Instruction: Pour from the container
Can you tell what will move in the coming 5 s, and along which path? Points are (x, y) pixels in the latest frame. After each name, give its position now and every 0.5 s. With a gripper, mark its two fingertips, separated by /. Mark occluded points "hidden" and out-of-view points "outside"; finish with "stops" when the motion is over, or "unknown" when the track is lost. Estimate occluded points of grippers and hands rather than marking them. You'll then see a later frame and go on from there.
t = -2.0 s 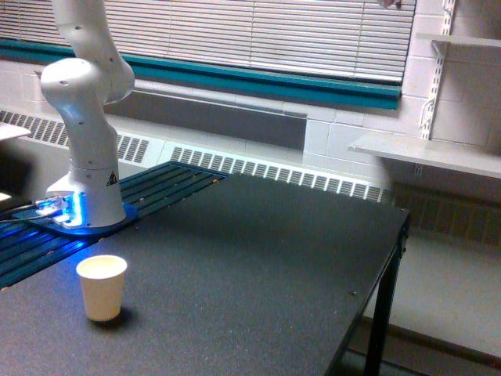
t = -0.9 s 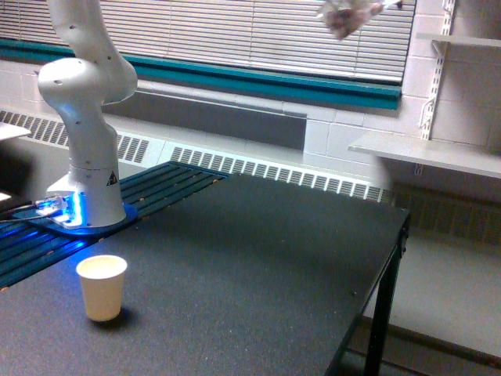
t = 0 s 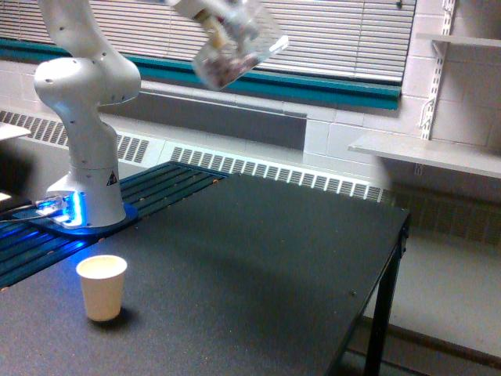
clear plastic container: (239, 49) (162, 67) (123, 89) (96, 111) (82, 135) (69, 149) (55, 157) (41, 165) (46, 163) (51, 162) (57, 157)
pink wrapped candy: (250, 61) (168, 85) (129, 109) (104, 132) (91, 154) (76, 167) (62, 175) (47, 183) (54, 180) (61, 177) (69, 173)
pink wrapped candy: (233, 70) (156, 91) (114, 113) (85, 132) (73, 152) (60, 165) (47, 173) (34, 181) (40, 178) (47, 174) (54, 170)
pink wrapped candy: (223, 79) (146, 97) (105, 118) (78, 137) (64, 157) (51, 169) (37, 176) (23, 183) (29, 180) (35, 176) (42, 172)
pink wrapped candy: (223, 67) (145, 85) (104, 106) (77, 125) (65, 146) (52, 159) (37, 166) (22, 174) (27, 170) (33, 167) (39, 162)
pink wrapped candy: (217, 75) (139, 95) (98, 115) (70, 134) (57, 155) (43, 169) (28, 176) (13, 183) (20, 179) (26, 175) (33, 170)
pink wrapped candy: (216, 65) (137, 84) (96, 105) (70, 124) (57, 145) (43, 159) (28, 166) (13, 174) (19, 169) (24, 165) (31, 159)
pink wrapped candy: (211, 70) (132, 89) (93, 110) (66, 129) (52, 150) (38, 164) (22, 173) (6, 183) (12, 178) (17, 173) (23, 168)
pink wrapped candy: (209, 63) (131, 81) (90, 102) (64, 120) (50, 141) (37, 153) (22, 160) (8, 166) (13, 165) (18, 163) (24, 160)
robot gripper: (222, 47)/(247, 35) (138, 67)/(174, 63) (96, 91)/(135, 86) (70, 113)/(110, 108) (59, 137)/(96, 132) (47, 152)/(82, 146) (34, 160)/(68, 154) (20, 168)/(54, 162) (29, 164)/(58, 159) (37, 161)/(62, 157) (46, 155)/(66, 152)

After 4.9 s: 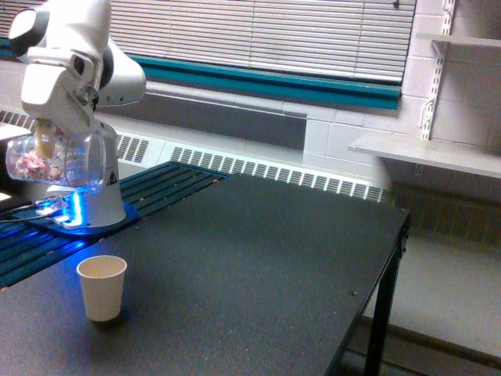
clear plastic container: (56, 158) (60, 154) (59, 154) (61, 167) (64, 180) (59, 178) (60, 175) (48, 168) (29, 159) (32, 159) (40, 161)
pink wrapped candy: (68, 174) (74, 171) (77, 172) (96, 199) (115, 227) (213, 360) hidden hidden hidden hidden hidden
pink wrapped candy: (53, 171) (57, 167) (56, 167) (64, 181) (73, 195) (67, 193) (69, 190) (56, 184) (34, 175) (36, 175) (45, 175)
pink wrapped candy: (41, 172) (46, 168) (45, 168) (54, 181) (62, 195) (56, 192) (57, 189) (45, 183) (25, 174) (27, 173) (38, 174)
pink wrapped candy: (38, 163) (43, 158) (41, 157) (50, 172) (58, 186) (53, 183) (55, 180) (43, 173) (24, 164) (26, 164) (38, 165)
pink wrapped candy: (32, 171) (37, 167) (35, 166) (43, 180) (51, 193) (45, 191) (47, 189) (35, 181) (16, 172) (18, 172) (30, 172)
pink wrapped candy: (30, 161) (35, 155) (34, 153) (42, 168) (49, 184) (44, 181) (46, 179) (34, 171) (15, 162) (18, 162) (29, 163)
pink wrapped candy: (23, 168) (27, 164) (26, 164) (34, 178) (41, 192) (36, 190) (37, 187) (25, 179) (6, 170) (8, 170) (21, 171)
pink wrapped candy: (23, 161) (26, 156) (25, 154) (33, 168) (41, 183) (37, 179) (38, 177) (25, 170) (7, 161) (9, 161) (21, 162)
robot gripper: (45, 157)/(66, 153) (49, 150)/(67, 147) (50, 149)/(67, 146) (54, 163)/(70, 159) (57, 177)/(73, 172) (52, 173)/(68, 168) (53, 171)/(69, 166) (41, 164)/(58, 160) (22, 156)/(41, 152) (24, 156)/(44, 152) (36, 158)/(53, 154)

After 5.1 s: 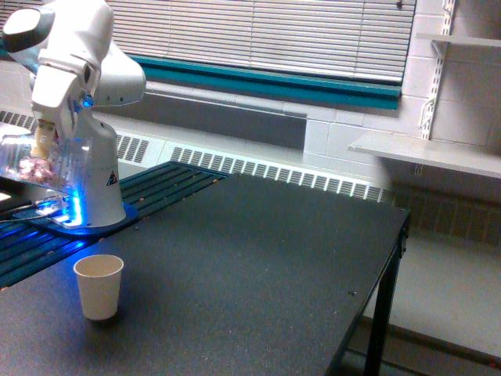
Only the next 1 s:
white paper cup: (99, 286) (99, 286) (78, 287)
pink wrapped candy: (49, 175) (121, 231) (258, 322)
pink wrapped candy: (41, 175) (112, 211) (233, 327)
pink wrapped candy: (41, 165) (110, 191) (216, 290)
pink wrapped candy: (34, 172) (104, 203) (194, 327)
pink wrapped candy: (33, 164) (101, 189) (186, 315)
pink wrapped candy: (25, 171) (95, 193) (157, 286)
pink wrapped candy: (25, 163) (88, 184) (80, 321)

